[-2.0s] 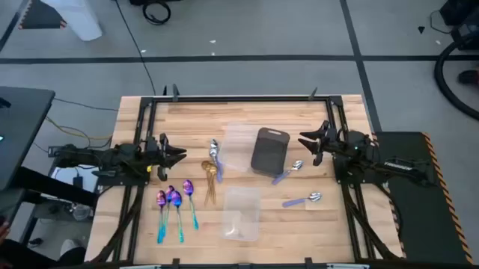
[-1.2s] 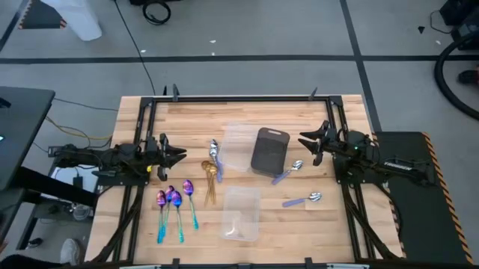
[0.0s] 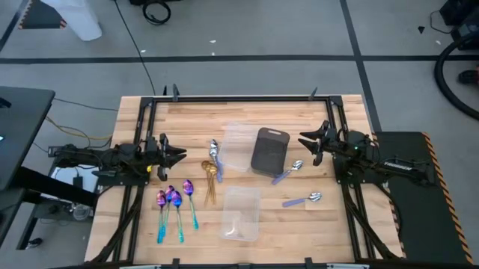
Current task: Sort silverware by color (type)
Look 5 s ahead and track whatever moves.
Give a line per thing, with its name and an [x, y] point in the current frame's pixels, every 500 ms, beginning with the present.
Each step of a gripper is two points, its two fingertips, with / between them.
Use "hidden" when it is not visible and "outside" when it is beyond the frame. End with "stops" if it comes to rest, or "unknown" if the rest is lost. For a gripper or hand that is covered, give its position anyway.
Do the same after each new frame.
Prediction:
robot's left gripper: [186, 151]/[186, 155] [186, 151]/[186, 155] [186, 151]/[186, 154] [181, 139]/[181, 142] [170, 125]/[171, 128] [174, 124]/[175, 128] stops
robot's right gripper: [299, 139]/[300, 134] [298, 139]/[300, 134] [298, 139]/[300, 134] [300, 136]/[301, 130] [303, 132]/[302, 130] [300, 134]/[299, 132] [286, 148]/[288, 147] [292, 178]/[295, 176] [300, 202]/[302, 199] [304, 210]/[305, 205] [296, 199]/[296, 194]

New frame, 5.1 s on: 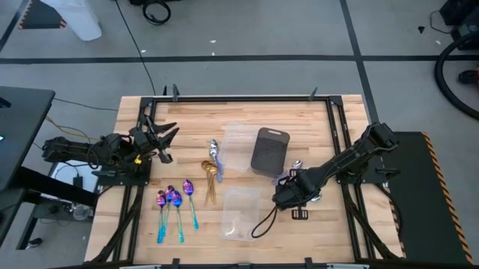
silver spoon with lavender handle: [303, 200] [303, 200] hidden hidden hidden hidden [275, 190] [274, 166] [273, 143] [270, 135] [265, 142]
robot's right gripper: [296, 200]/[296, 195] [295, 200]/[294, 190] [295, 205]/[293, 196] [299, 206]/[297, 197] [303, 205]/[302, 200] [294, 202]/[294, 199] [274, 190]/[274, 188] [267, 175]/[268, 172] [268, 147]/[270, 146] [269, 133]/[271, 132] [267, 140]/[269, 139]

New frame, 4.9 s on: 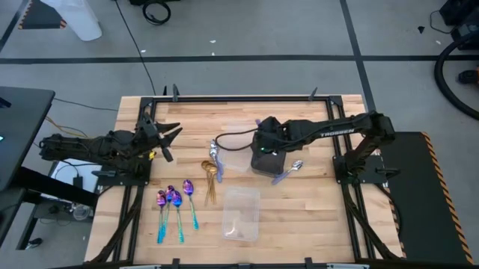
silver spoon with lavender handle: [265, 140] [266, 149] [268, 153] stops
robot's right gripper: [266, 138]/[268, 137] [265, 149]/[267, 148] [266, 150]/[269, 149] [266, 155]/[269, 154] [266, 156]/[269, 155] [266, 156]/[270, 154] [265, 155]/[271, 152] [287, 164]/[290, 158] [294, 175]/[294, 166] [291, 177]/[290, 168] [288, 177]/[288, 169]

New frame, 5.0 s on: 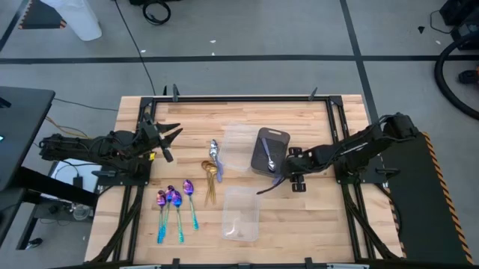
silver spoon with lavender handle: [288, 172] [289, 173] [289, 176] [287, 177] [279, 175] [272, 165] [273, 146] [273, 128] [280, 129] [287, 130] [282, 138]
robot's right gripper: [288, 177]/[288, 169] [290, 178]/[290, 176] [291, 182]/[290, 179] [291, 184]/[291, 182] [280, 183]/[280, 180] [266, 168]/[267, 165] [269, 145]/[270, 142] [273, 132]/[274, 129] [283, 120]/[284, 118] [284, 132]/[287, 130] [280, 139]/[282, 138]

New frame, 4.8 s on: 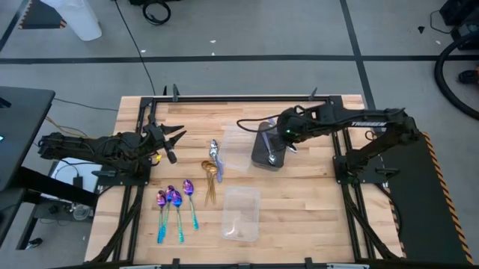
silver spoon with lavender handle: [284, 137] [279, 139] [275, 141] [273, 142] [273, 144] [273, 146] [273, 148] stops
robot's left gripper: [184, 126]/[186, 130] [184, 126]/[186, 130] [184, 126]/[186, 130] [184, 126]/[186, 130] [184, 126]/[186, 130] [184, 126]/[186, 130] [184, 126]/[186, 130] [188, 135]/[190, 140] [190, 158]/[191, 162] [190, 173]/[192, 176] [188, 188]/[190, 190]
robot's right gripper: [282, 139]/[284, 137] [277, 139]/[279, 138] [274, 140]/[276, 139] [271, 143]/[273, 142] [270, 144]/[272, 144] [271, 149]/[273, 148] [270, 150]/[273, 149] [268, 148]/[272, 146] [273, 142]/[276, 138] [275, 136]/[278, 133] [268, 147]/[270, 144]

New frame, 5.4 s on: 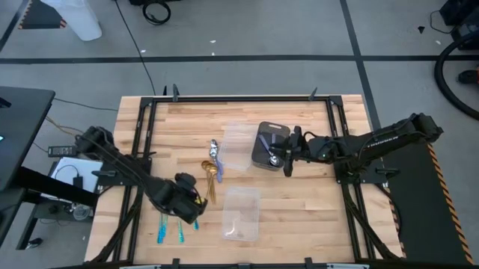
iridescent spoon: [191, 202] hidden [191, 202] [191, 202] [192, 202] [194, 202] [201, 188] [209, 171] [218, 154] [228, 139] [236, 126]
robot's left gripper: [192, 197]/[195, 198] [190, 202]/[194, 203] [189, 202]/[196, 203] [189, 202]/[195, 204] [190, 203]/[195, 205] [193, 202]/[193, 203] [201, 194]/[202, 194] [208, 173]/[209, 173] [215, 151]/[216, 152] [233, 138]/[233, 138] [240, 128]/[240, 129]
robot's right gripper: [269, 150]/[271, 145] [270, 152]/[272, 147] [270, 157]/[271, 152] [270, 158]/[271, 153] [270, 160]/[271, 155] [271, 163]/[271, 158] [271, 163]/[271, 159] [271, 164]/[272, 159] [273, 162]/[274, 157] stops

